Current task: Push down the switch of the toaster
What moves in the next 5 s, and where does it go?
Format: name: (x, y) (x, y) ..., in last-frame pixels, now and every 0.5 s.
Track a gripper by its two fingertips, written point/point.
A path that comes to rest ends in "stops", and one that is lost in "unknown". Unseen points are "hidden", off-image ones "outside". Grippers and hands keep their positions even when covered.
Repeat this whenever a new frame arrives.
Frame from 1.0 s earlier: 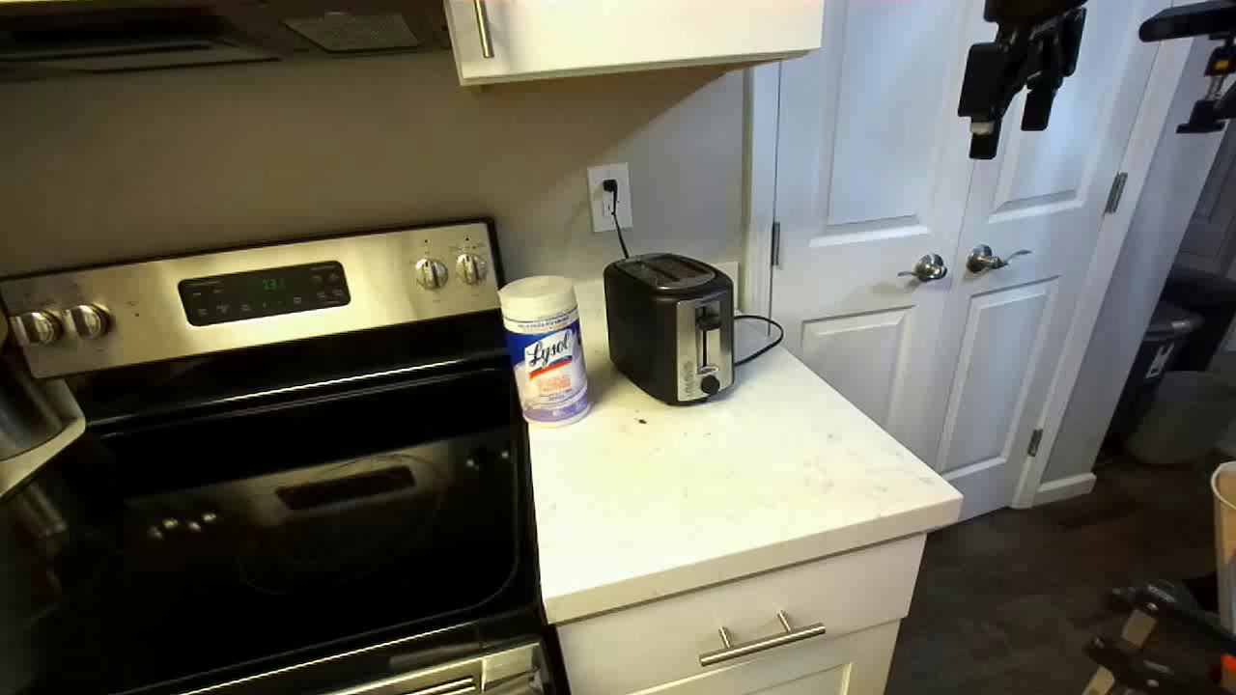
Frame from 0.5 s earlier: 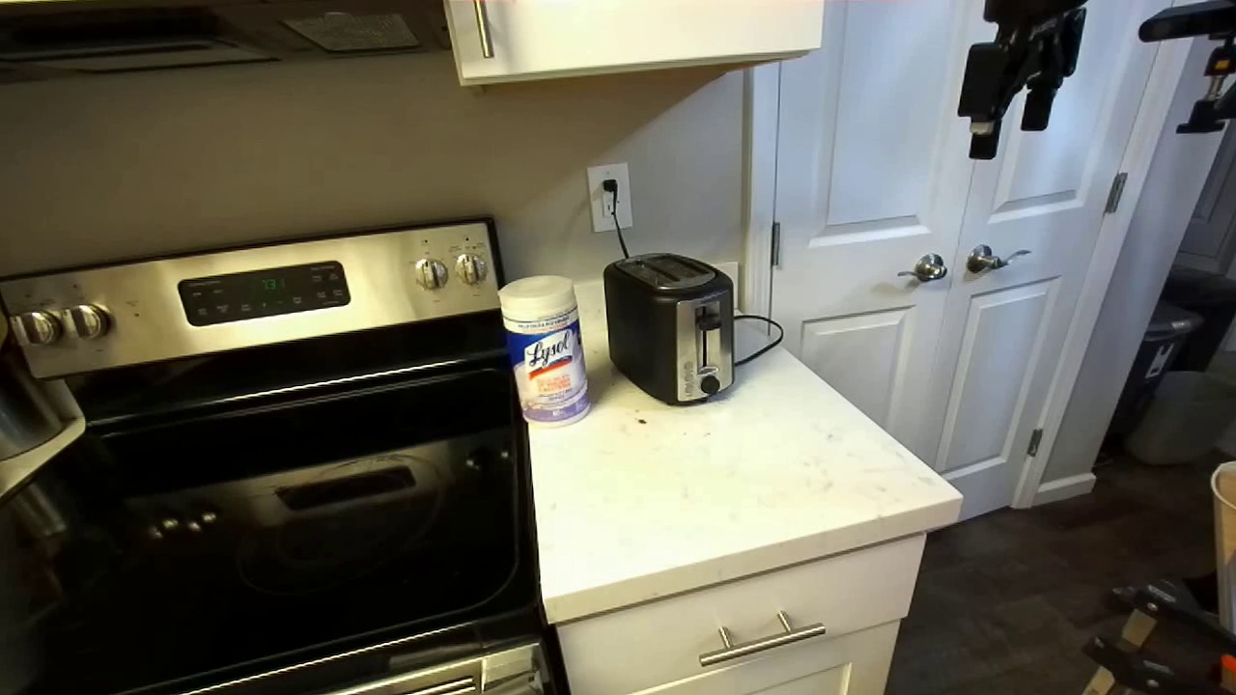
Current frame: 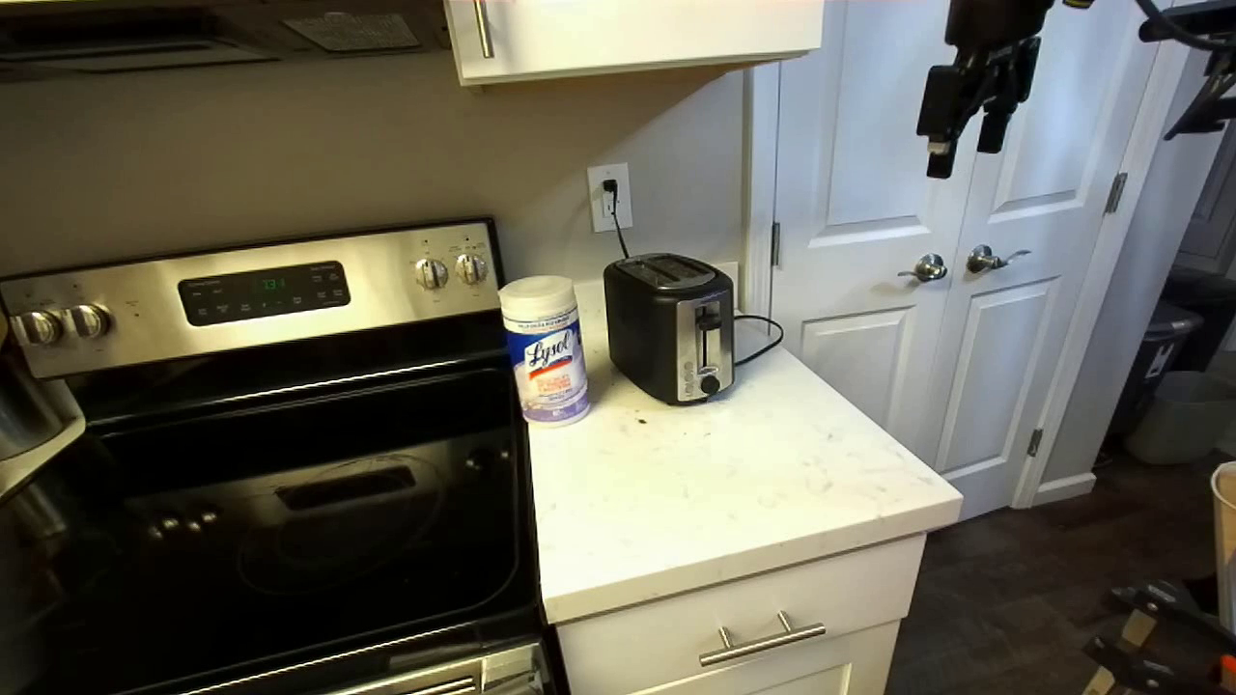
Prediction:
black robot gripper: (939, 176)/(989, 151) (835, 212)/(889, 203) (764, 259)/(818, 251) (712, 279)/(766, 278) (692, 287)/(730, 291) (700, 301)/(716, 301) (703, 307)/(711, 307) (704, 311)/(712, 311) (705, 315)/(713, 315) (705, 321)/(713, 321) (705, 327)/(713, 327)

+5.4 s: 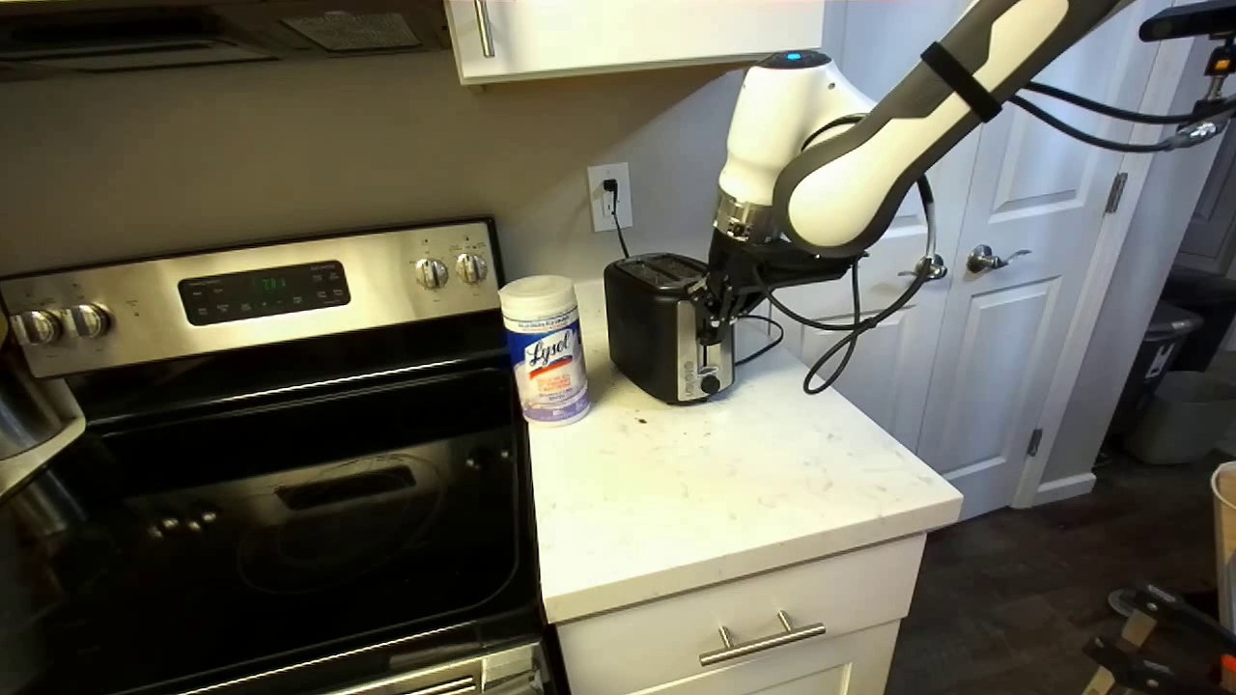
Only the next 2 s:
black toaster lever: (709, 338) (709, 350) (709, 363) stops
black robot gripper: (705, 332)/(713, 332) (707, 345)/(715, 345) (709, 357)/(717, 357) (733, 359)/(740, 359) (753, 361)/(761, 361)

